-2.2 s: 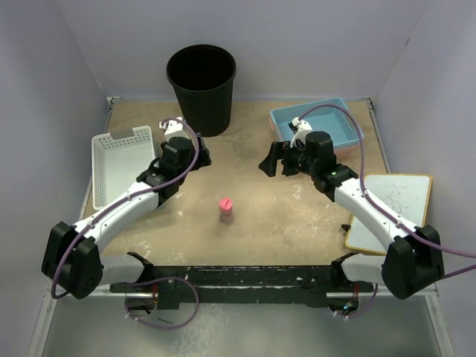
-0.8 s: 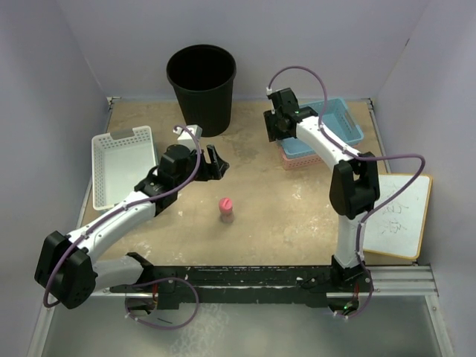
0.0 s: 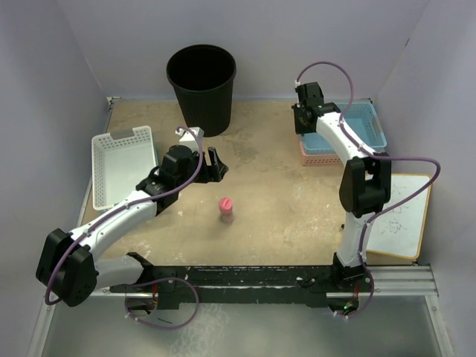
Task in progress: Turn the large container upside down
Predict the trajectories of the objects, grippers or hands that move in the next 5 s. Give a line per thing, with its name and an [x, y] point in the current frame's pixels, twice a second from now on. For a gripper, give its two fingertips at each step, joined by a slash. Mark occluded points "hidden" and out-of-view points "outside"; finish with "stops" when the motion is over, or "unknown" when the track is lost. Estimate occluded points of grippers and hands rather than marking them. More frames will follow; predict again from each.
blue perforated basket: [342, 129] [343, 129] [348, 108] [341, 82] [285, 109] [243, 133] [233, 140] [206, 160] [202, 169] [208, 170] [204, 173]
robot's left gripper: [208, 167]/[227, 167] [208, 166]/[226, 167] [205, 168]/[224, 168] [182, 154]/[201, 150] [174, 148]/[194, 145] [162, 144]/[185, 140] [157, 145]/[180, 140] [136, 129]/[160, 120] [137, 131]/[161, 123] [144, 134]/[167, 127] [146, 136]/[169, 129]
robot's right gripper: [301, 131]/[304, 131] [296, 133]/[306, 132] [306, 118]/[307, 118] [302, 82]/[304, 82] [264, 123]/[265, 123] [245, 136]/[246, 136] [241, 142]/[241, 142] [210, 150]/[210, 151] [227, 151]/[226, 152] [235, 152]/[235, 160] [232, 153]/[233, 162]

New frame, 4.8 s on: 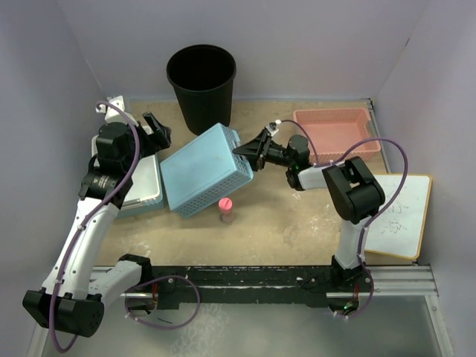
pink perforated basket: [337, 135] [337, 135] [337, 135] [336, 135] [320, 128] [283, 110] [277, 105] [284, 116] [286, 120] [291, 134] [292, 135]
robot's left gripper: [145, 136]/[169, 129] [148, 137]/[172, 130] [152, 141]/[175, 136] [154, 147]/[177, 142] [154, 146]/[178, 141] [157, 144]/[179, 138] [159, 144]/[181, 138] [162, 145]/[183, 140] [163, 147]/[184, 142] stops
robot's right gripper: [233, 151]/[233, 160] [231, 147]/[243, 154] [273, 145]/[296, 143] [289, 147]/[303, 144] [291, 132]/[291, 132] [264, 115]/[264, 115] [290, 116]/[290, 116] [309, 126]/[309, 127] [315, 121]/[319, 135] [336, 133]/[350, 148] [257, 138]/[276, 141]

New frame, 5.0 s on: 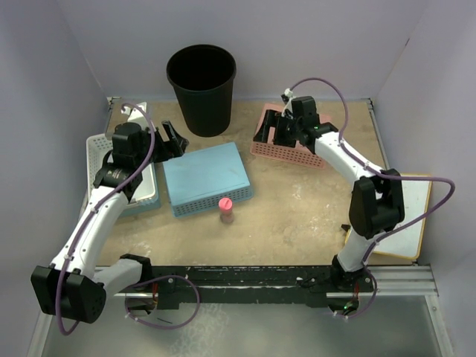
pink perforated basket: [292, 135] [292, 135] [299, 123] [302, 121] [305, 116] [304, 114] [305, 113] [305, 112] [309, 114] [314, 116] [315, 116]
robot's left gripper: [166, 145]/[187, 141] [170, 147]/[191, 143] [168, 146]/[189, 143] [166, 148]/[187, 144] [164, 151]/[186, 148] [162, 155]/[183, 150] [160, 157]/[182, 152] [163, 160]/[184, 155] [168, 166]/[189, 162] [165, 167]/[187, 163] [157, 175]/[179, 167]
robot's right gripper: [256, 139]/[275, 142] [256, 142]/[273, 146] [290, 133]/[309, 139] [252, 134]/[271, 136] [307, 127]/[327, 134] [245, 121]/[266, 119] [241, 120]/[260, 120] [241, 115]/[261, 116] [248, 119]/[268, 121] [265, 119]/[285, 122] [262, 128]/[284, 129]

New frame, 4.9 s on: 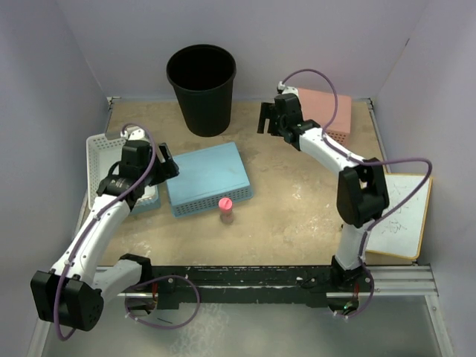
blue perforated basket: [207, 179] [207, 179] [207, 179] [212, 178] [259, 169] [299, 171] [309, 171] [314, 170] stops
robot's left gripper: [155, 175]/[177, 167] [162, 175]/[185, 166] [163, 175]/[185, 165] [171, 174]/[191, 166] [221, 160]/[240, 157] [270, 154]/[289, 155] [190, 155]/[213, 151] [151, 149]/[178, 142] [141, 153]/[167, 144] [153, 147]/[178, 140] [159, 147]/[183, 142]
robot's right gripper: [261, 126]/[283, 128] [269, 140]/[291, 142] [268, 144]/[290, 144] [264, 150]/[285, 149] [278, 142]/[302, 142] [296, 143]/[323, 143] [251, 162]/[274, 155] [254, 170]/[277, 163] [240, 140]/[264, 135] [250, 183]/[272, 176] [266, 180]/[291, 174]

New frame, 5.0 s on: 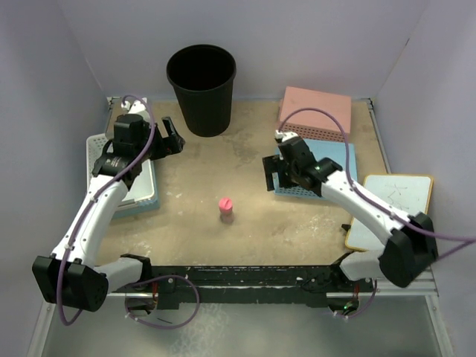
large black bucket: [202, 89] [202, 89] [202, 89] [202, 89] [202, 89] [203, 90] [210, 97] [219, 119] [214, 125] [216, 133] [225, 131]
blue perforated basket: [315, 169] [316, 167] [317, 157] [319, 154] stops
robot's left gripper: [160, 146]/[184, 141] [163, 146]/[186, 141] [161, 146]/[185, 140] [161, 146]/[185, 141] [161, 145]/[185, 139] [161, 87]/[183, 73] [174, 88]/[179, 84] [182, 107]/[184, 107] [183, 105]/[184, 105] [186, 111]/[188, 111] [178, 100]/[200, 97]
robot's right gripper: [268, 183]/[293, 178] [278, 195]/[302, 195] [283, 181]/[307, 182] [306, 173]/[331, 177] [270, 149]/[294, 148] [258, 139]/[280, 138] [262, 153]/[284, 152] [265, 138]/[289, 137] [224, 143]/[236, 117] [209, 156]/[215, 142] [211, 143]/[211, 142]

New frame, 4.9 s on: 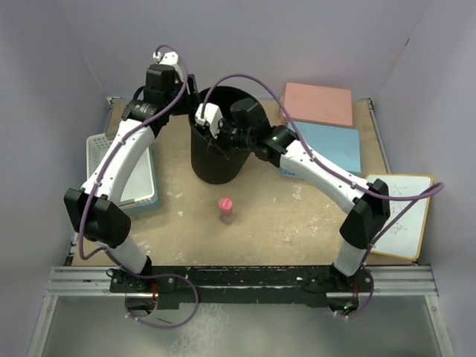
large black bucket: [222, 133] [232, 128] [208, 153] [213, 155] [220, 156] [223, 156] [224, 155] [225, 152] [221, 142] [217, 129] [229, 127]
robot's left gripper: [182, 104]/[201, 102] [140, 77]/[166, 70] [128, 127]/[153, 116] [144, 146]/[167, 135] [156, 168]/[175, 155] [168, 174]/[184, 161] [178, 170]/[190, 158] [179, 165]/[191, 153] [176, 141]/[189, 130] [193, 106]/[204, 96] [227, 105]/[238, 97]
robot's right gripper: [208, 148]/[209, 147] [225, 119]/[226, 119] [222, 130]/[222, 130] [234, 132]/[246, 133] [246, 133]/[262, 131] [250, 132]/[261, 130] [252, 130]/[261, 129] [253, 129]/[257, 129] [254, 127]/[258, 127] [258, 135]/[261, 137] [257, 151]/[263, 157]

